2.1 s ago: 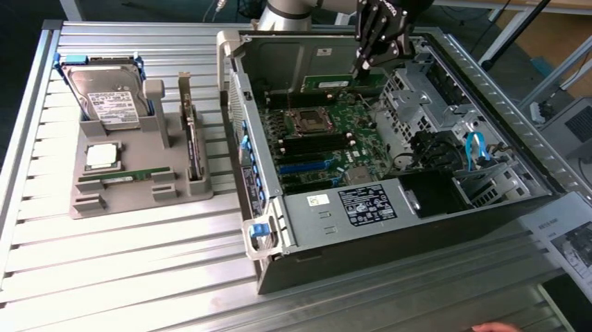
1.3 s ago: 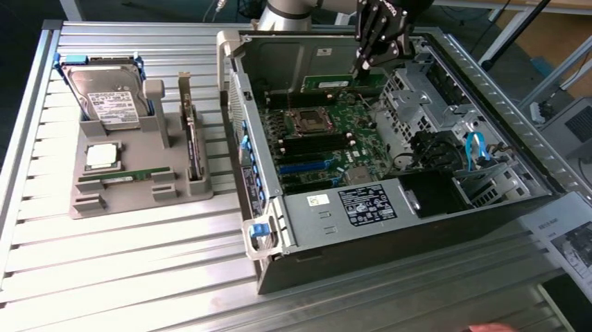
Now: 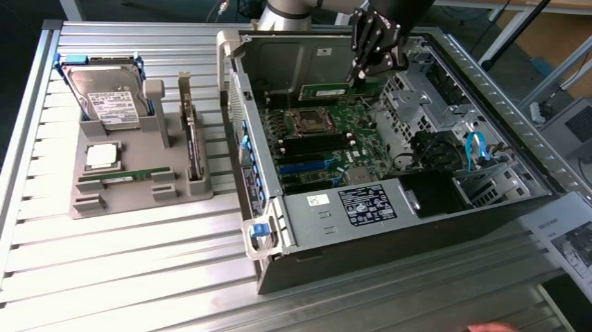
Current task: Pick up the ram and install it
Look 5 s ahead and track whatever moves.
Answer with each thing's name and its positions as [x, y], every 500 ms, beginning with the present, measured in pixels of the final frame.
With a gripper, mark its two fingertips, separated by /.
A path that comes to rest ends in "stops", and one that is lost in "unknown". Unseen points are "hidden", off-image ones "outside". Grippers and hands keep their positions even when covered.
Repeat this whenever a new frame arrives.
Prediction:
green RAM stick: [339, 91] [337, 95] [335, 99] [333, 102] [332, 106] [330, 109] [329, 112] [327, 115] [326, 118] [325, 121] [324, 124]
gripper: [337, 125]/[338, 125] [336, 129]/[336, 130] [335, 132]/[336, 133] [334, 136]/[334, 137] [333, 140]/[333, 141] [332, 143]/[332, 144] [331, 147]/[331, 147] [329, 150]/[330, 151] [329, 154]/[329, 154] [328, 157]/[328, 158] [327, 160]/[327, 160]

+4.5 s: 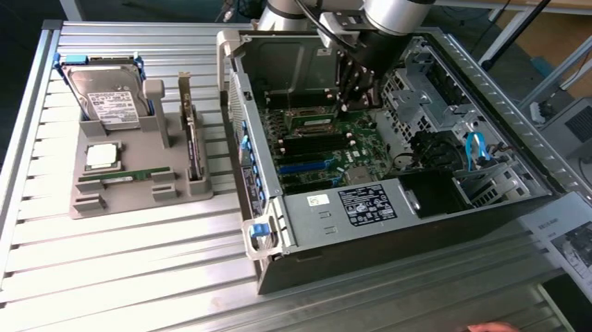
green RAM stick: [325, 121] [324, 124] [322, 126] [321, 128] [320, 130] [320, 132] stops
gripper: [328, 157]/[328, 158] [327, 160]/[327, 160] [326, 162]/[326, 163] [326, 165]/[326, 166] [325, 167]/[325, 168] [325, 169]/[325, 170] [324, 172]/[324, 173] stops

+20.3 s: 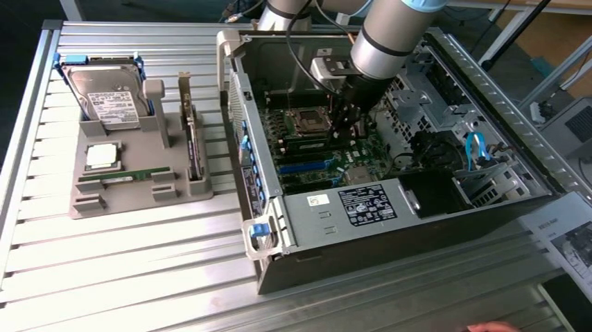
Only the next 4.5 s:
gripper: [325, 184]/[325, 185] [325, 184]/[325, 185] [325, 183]/[325, 185] [325, 182]/[325, 186] [325, 182]/[325, 186] [325, 180]/[326, 184] [326, 176]/[327, 180] [328, 170]/[328, 174] [329, 165]/[329, 169] [330, 160]/[330, 164]

